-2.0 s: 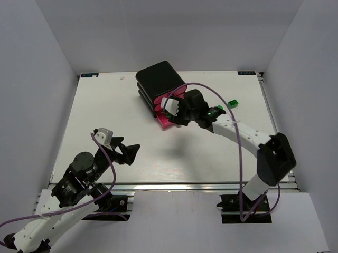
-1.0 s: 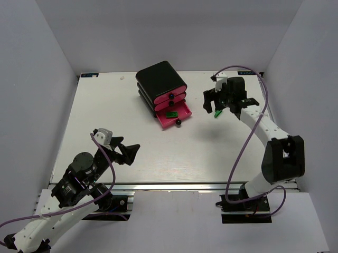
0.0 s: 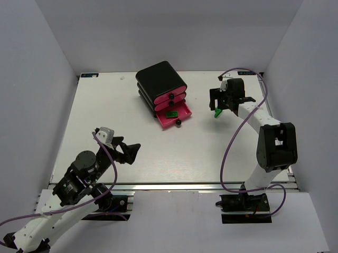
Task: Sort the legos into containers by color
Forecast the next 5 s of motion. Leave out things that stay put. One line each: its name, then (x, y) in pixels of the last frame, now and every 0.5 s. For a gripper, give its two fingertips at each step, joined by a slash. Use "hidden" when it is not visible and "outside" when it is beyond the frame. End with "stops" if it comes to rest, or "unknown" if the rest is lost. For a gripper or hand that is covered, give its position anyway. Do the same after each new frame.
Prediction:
robot's right gripper: (211, 105)/(224, 103) (215, 107)/(229, 106) (217, 106)/(231, 106) (216, 107)/(230, 107) (216, 108)/(229, 109) stops

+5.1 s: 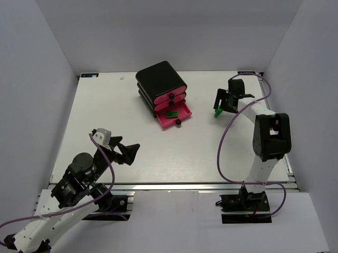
green lego brick: (219, 110) (219, 110) (219, 110) (218, 110) (217, 109) (205, 110) (190, 128) (180, 139) (176, 138) stops
small green lego piece: (217, 114) (217, 114) (217, 114) (217, 113) (216, 111) (202, 111) (186, 129) (176, 139) (172, 139) stops
robot's left gripper: (123, 137)/(139, 144) (123, 137)/(139, 144) (123, 137)/(138, 144) (122, 137)/(138, 144) (122, 137)/(138, 144) (131, 139)/(145, 146) (150, 145)/(163, 144) (153, 139)/(165, 136) (159, 136)/(171, 133) (163, 135)/(173, 134) (165, 137)/(174, 136)
robot's right gripper: (216, 108)/(228, 111) (214, 110)/(226, 112) (214, 113)/(224, 115) (216, 115)/(222, 116) (218, 115)/(220, 115) (207, 114)/(209, 114) (192, 134)/(193, 132) (183, 144)/(184, 142) (178, 141)/(179, 139) (176, 142)/(177, 139) (175, 142)/(176, 139)

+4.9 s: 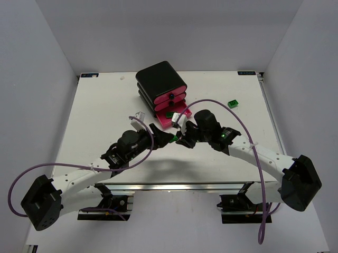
green lego brick: (175, 138) (174, 137) (178, 125) hidden hidden (171, 115) (171, 115) hidden hidden (171, 115) (171, 115)
small green lego piece: (172, 139) (171, 137) (166, 142) hidden hidden hidden hidden hidden hidden (170, 117) (170, 117)
robot's left gripper: (164, 137)/(173, 135) (169, 137)/(173, 136) (164, 140)/(169, 139) (154, 144)/(159, 144) (149, 147)/(154, 146) (154, 146)/(159, 145) (168, 126)/(174, 126) (171, 113)/(177, 113) (164, 112)/(176, 111) (144, 120)/(157, 123) (131, 138)/(146, 142)
robot's right gripper: (176, 142)/(176, 139) (175, 141)/(176, 139) (179, 131)/(180, 129) (181, 123)/(182, 120) (179, 113)/(179, 111) (178, 115)/(180, 107) (200, 101)/(200, 101) (204, 116)/(204, 116) (205, 117)/(210, 114) (212, 111)/(225, 107) (225, 93)/(239, 97)

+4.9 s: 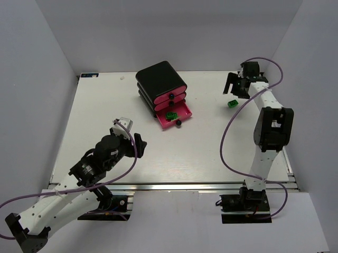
green lego brick: (233, 104) (233, 104) (233, 105) (231, 109) hidden hidden hidden (184, 112) hidden hidden hidden
robot's left gripper: (131, 138)/(146, 142) (130, 138)/(145, 143) (129, 138)/(144, 143) (129, 138)/(144, 143) (127, 138)/(143, 142) (126, 138)/(142, 142) (125, 138)/(141, 141) (123, 137)/(140, 141) stops
robot's right gripper: (224, 93)/(238, 97) (227, 99)/(240, 106) (230, 101)/(240, 107) (232, 105)/(237, 107) (202, 105)/(207, 103) (184, 108)/(186, 103) (177, 105)/(179, 100) (178, 105)/(178, 104) (188, 124)/(188, 124) (184, 119)/(184, 119) (179, 113)/(179, 113)

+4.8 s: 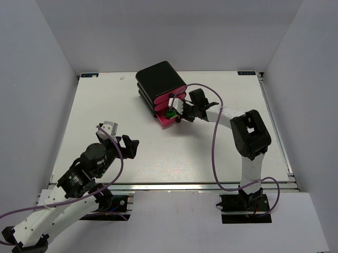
pink drawer with black knob: (172, 113) (169, 108) (165, 103) stops
robot's left gripper: (121, 137)/(138, 140) (121, 137)/(138, 140) (121, 137)/(138, 140) (121, 137)/(137, 140) (121, 137)/(137, 141) (120, 137)/(137, 140) (120, 137)/(137, 140) (120, 137)/(136, 141) (121, 138)/(139, 142) (121, 138)/(138, 143) (116, 141)/(132, 145)
robot's right gripper: (182, 117)/(182, 117) (177, 112)/(177, 112) (175, 106)/(175, 106) (177, 108)/(177, 108) (175, 108)/(175, 108) (174, 110)/(174, 110) (173, 106)/(173, 106) (183, 113)/(183, 113) (191, 121)/(197, 114) (198, 134)/(209, 124) (201, 130)/(214, 121)

